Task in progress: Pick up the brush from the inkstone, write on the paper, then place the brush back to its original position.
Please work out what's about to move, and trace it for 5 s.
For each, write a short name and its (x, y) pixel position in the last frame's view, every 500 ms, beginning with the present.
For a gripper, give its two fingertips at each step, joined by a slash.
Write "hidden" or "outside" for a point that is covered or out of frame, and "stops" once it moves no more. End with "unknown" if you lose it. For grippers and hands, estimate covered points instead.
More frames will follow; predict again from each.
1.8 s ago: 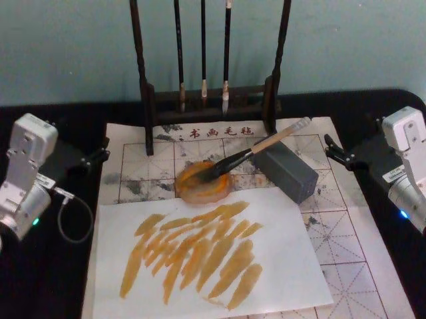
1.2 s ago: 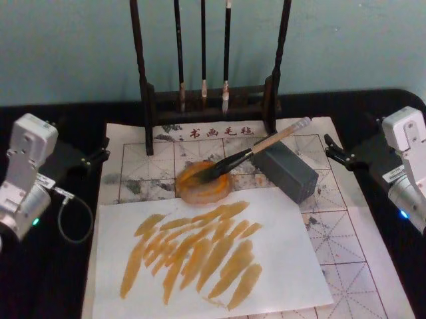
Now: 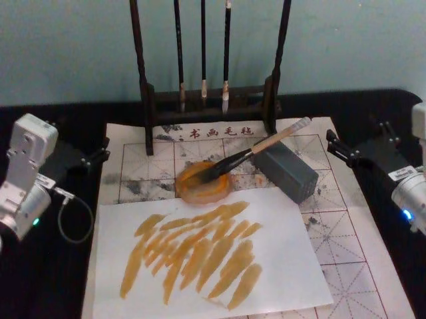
robot's right gripper: (330, 131)/(369, 118) (319, 128)/(349, 130) (307, 122)/(328, 133) (290, 115)/(309, 128) (287, 111)/(305, 127) (290, 110)/(305, 130) (291, 110)/(305, 129) (291, 110)/(305, 129) (291, 111)/(304, 129) (294, 115)/(301, 125) (297, 118)/(300, 122)

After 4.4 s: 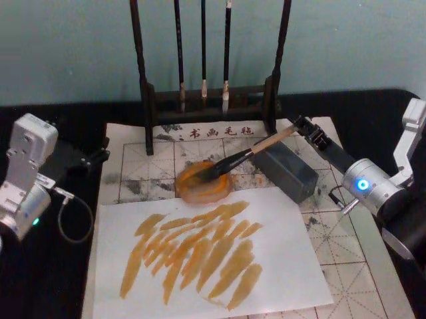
large calligraphy brush with wooden handle: (243, 156) (243, 156) (243, 156) (244, 152) (245, 147) (249, 141) (257, 140) (258, 151) (254, 171) (253, 191) (252, 206)
robot's right gripper: (293, 113)/(302, 125) (297, 118)/(300, 122) (297, 118)/(300, 122) (296, 116)/(299, 120) (298, 109)/(300, 113) (303, 98)/(306, 103) (315, 91)/(317, 95) (311, 101)/(313, 104) (301, 117)/(303, 119) (296, 128)/(298, 129) (292, 142)/(294, 142)

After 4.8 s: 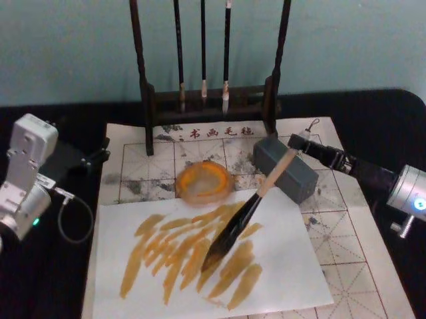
large calligraphy brush with wooden handle: (254, 202) (249, 211) (245, 221) (241, 228) (240, 228) (244, 220) (250, 211) (257, 202) (264, 189) (265, 177) (262, 171)
robot's right gripper: (293, 137)/(295, 137) (289, 147)/(291, 147) (280, 154)/(281, 154) (269, 160)/(271, 159) (268, 161)/(271, 160) (274, 153)/(276, 152) (281, 146)/(284, 146) (290, 139)/(293, 139) (301, 127)/(304, 127) (307, 113)/(310, 114) (305, 112)/(308, 113)

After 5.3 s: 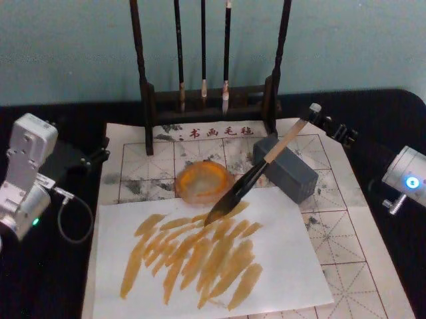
large calligraphy brush with wooden handle: (259, 167) (253, 156) (250, 150) (246, 151) (242, 155) (243, 157) stops
robot's right gripper: (304, 109)/(307, 110) (303, 102)/(306, 105) (300, 102)/(304, 106) (297, 107)/(301, 111) (294, 112)/(297, 116) (293, 116)/(297, 121) (295, 122)/(299, 126) (296, 124)/(300, 128) (296, 124)/(300, 129) (291, 118)/(303, 132) (289, 115)/(306, 136)

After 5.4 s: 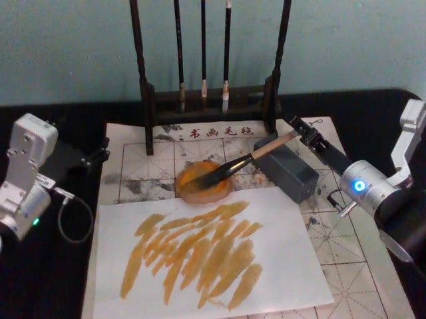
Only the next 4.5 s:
robot's right gripper: (289, 115)/(306, 136) (306, 100)/(325, 119) (319, 117)/(354, 119) (320, 139)/(357, 136) stops

